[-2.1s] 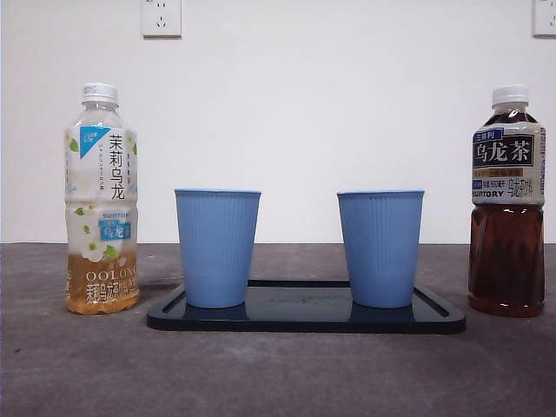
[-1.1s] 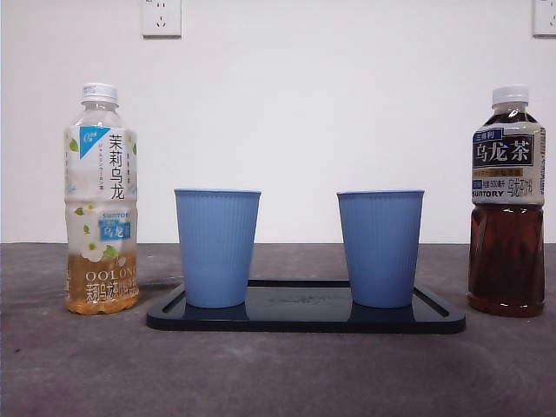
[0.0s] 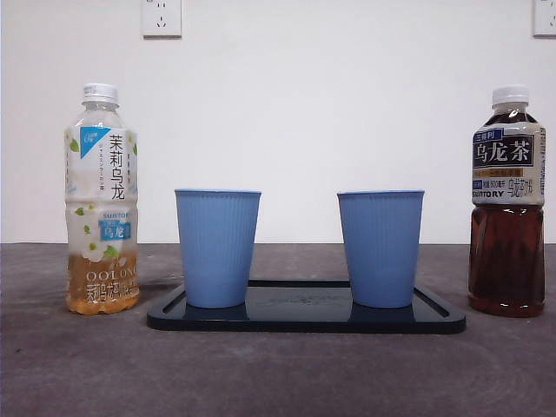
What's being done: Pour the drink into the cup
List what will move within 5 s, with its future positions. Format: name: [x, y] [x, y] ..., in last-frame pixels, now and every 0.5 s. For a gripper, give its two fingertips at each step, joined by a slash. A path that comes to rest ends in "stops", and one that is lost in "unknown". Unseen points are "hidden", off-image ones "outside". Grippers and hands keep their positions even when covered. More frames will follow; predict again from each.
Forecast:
dark oolong tea bottle: [507, 202] [507, 202] [507, 202] [507, 202] [508, 202] [511, 200] [521, 167] [517, 93] [508, 116] [493, 127] [488, 136]
right gripper: outside outside [495, 163]/[554, 172] [477, 207]/[547, 209] [473, 223]/[535, 224] [478, 223]/[525, 226] [499, 190]/[537, 189] [520, 118]/[545, 106] [537, 143]/[548, 130] [528, 146]/[536, 132] [524, 152]/[530, 137]

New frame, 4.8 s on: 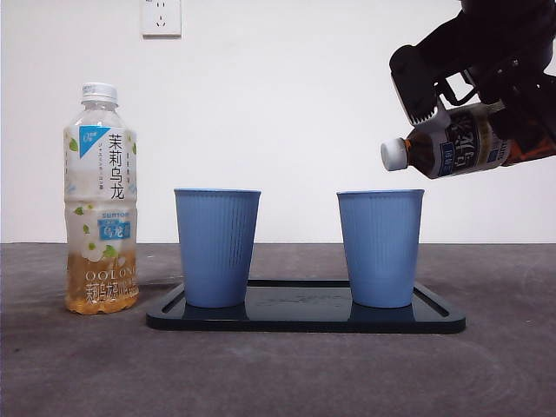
dark oolong tea bottle: [487, 136] [488, 135] [497, 67] [495, 106] [480, 175] [474, 198] [478, 203] stops
left gripper: outside outside outside outside outside outside outside outside [62, 127]/[0, 152] [100, 176]/[24, 202] [132, 218]/[53, 233]
right gripper: [524, 152]/[530, 137] [523, 151]/[530, 136] [496, 91]/[526, 80] [472, 131]/[511, 128] [454, 196]/[495, 198] [447, 218]/[491, 219] [444, 219]/[501, 220] [474, 177]/[537, 180] [520, 56]/[554, 59] outside outside

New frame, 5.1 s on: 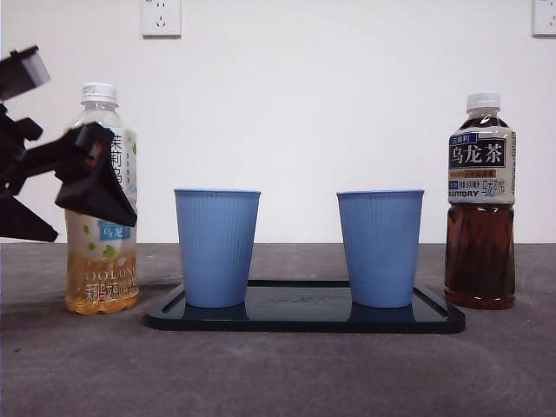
jasmine tea bottle with white label: [101, 202] [101, 202] [101, 202] [103, 201] [95, 176] [78, 125] [61, 98] [56, 104] [69, 136] [81, 151] [93, 152]
left gripper: [135, 222]/[56, 236] [146, 237]/[77, 248] [132, 244]/[81, 251] [125, 247]/[86, 251] [108, 222]/[74, 221] [67, 170]/[42, 161] [33, 131]/[12, 119] [16, 133]/[3, 120] [24, 158]/[10, 145] [35, 168]/[24, 155] [49, 162]/[32, 151]

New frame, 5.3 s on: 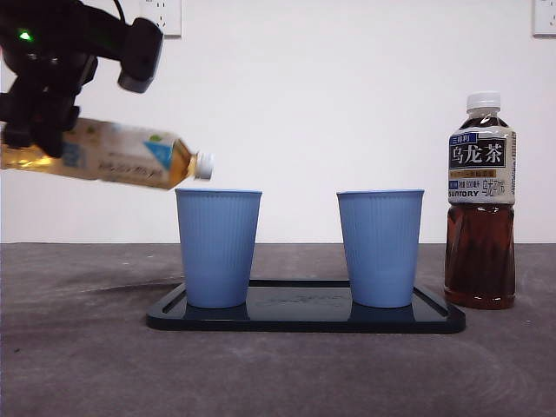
jasmine tea bottle with white label: [99, 152] [103, 90] [108, 8] [105, 24] [99, 87] [103, 154] [109, 185] [111, 205] [114, 206] stops
left gripper: [57, 157]/[36, 148] [73, 105]/[51, 92] [95, 39]/[66, 28] [108, 53]/[72, 51] [108, 118]/[72, 120] [114, 185]/[77, 188] [120, 216]/[84, 219] [122, 236]/[87, 239] [124, 237]/[89, 240] stops

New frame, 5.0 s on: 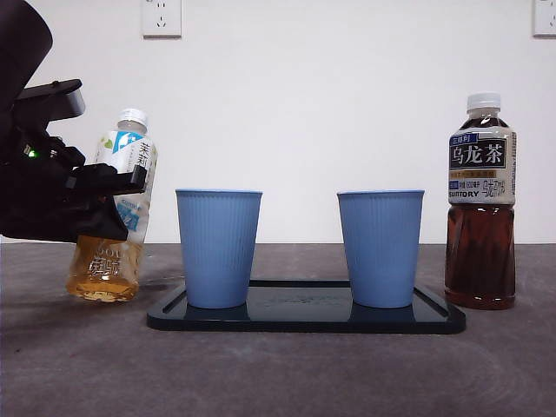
left gripper: [128, 237]/[92, 241] [130, 240]/[87, 243] [124, 274]/[74, 275] [106, 316]/[53, 315] [80, 272]/[21, 275] [57, 148]/[3, 157] [25, 6]/[0, 11] outside outside outside outside

